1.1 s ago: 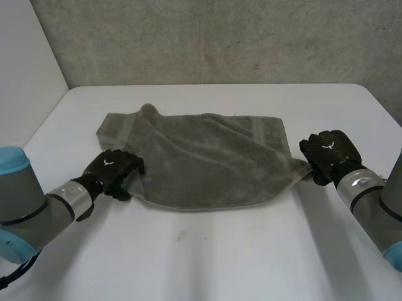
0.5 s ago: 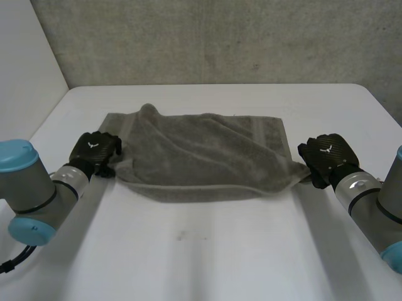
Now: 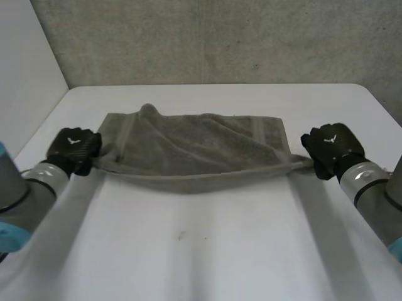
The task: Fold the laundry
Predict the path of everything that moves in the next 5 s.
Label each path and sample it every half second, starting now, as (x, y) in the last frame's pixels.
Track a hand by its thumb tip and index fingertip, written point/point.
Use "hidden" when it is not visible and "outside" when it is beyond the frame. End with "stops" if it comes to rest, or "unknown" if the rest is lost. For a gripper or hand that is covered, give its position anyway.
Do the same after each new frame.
gray towel: (196, 150) (195, 190) (200, 184) (204, 171) (200, 172) (200, 172) (200, 172) (200, 172) (258, 182) (228, 181) (222, 182)
left robot hand: (90, 169)/(98, 153) (66, 226)/(80, 210) (91, 192)/(103, 178) (121, 142)/(129, 130) (111, 134)/(121, 109) (80, 154)/(96, 96) (82, 164)/(96, 105) (85, 174)/(96, 113) (85, 174)/(95, 111) (95, 174)/(108, 112) (146, 175)/(167, 110)
right robot hand: (315, 171)/(308, 152) (338, 213)/(320, 196) (318, 183)/(304, 167) (295, 140)/(287, 122) (308, 130)/(297, 101) (325, 180)/(305, 135) (327, 185)/(313, 154) (329, 189)/(320, 172) (369, 131)/(361, 103) (190, 182)/(173, 161) (273, 194)/(255, 145)

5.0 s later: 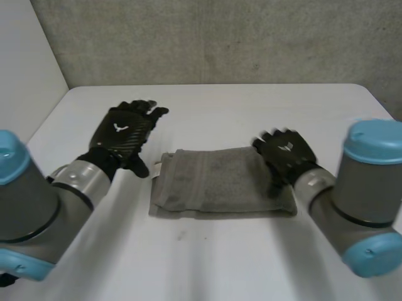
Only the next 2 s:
gray towel: (222, 182) (218, 179) (192, 181) stops
left robot hand: (146, 175)/(167, 110) (155, 179)/(164, 114) (123, 161)/(127, 97) (164, 177)/(171, 120) (171, 196)/(181, 143)
right robot hand: (273, 194)/(255, 145) (286, 184)/(279, 166) (171, 208)/(150, 180) (218, 187)/(202, 134) (225, 191)/(211, 142)

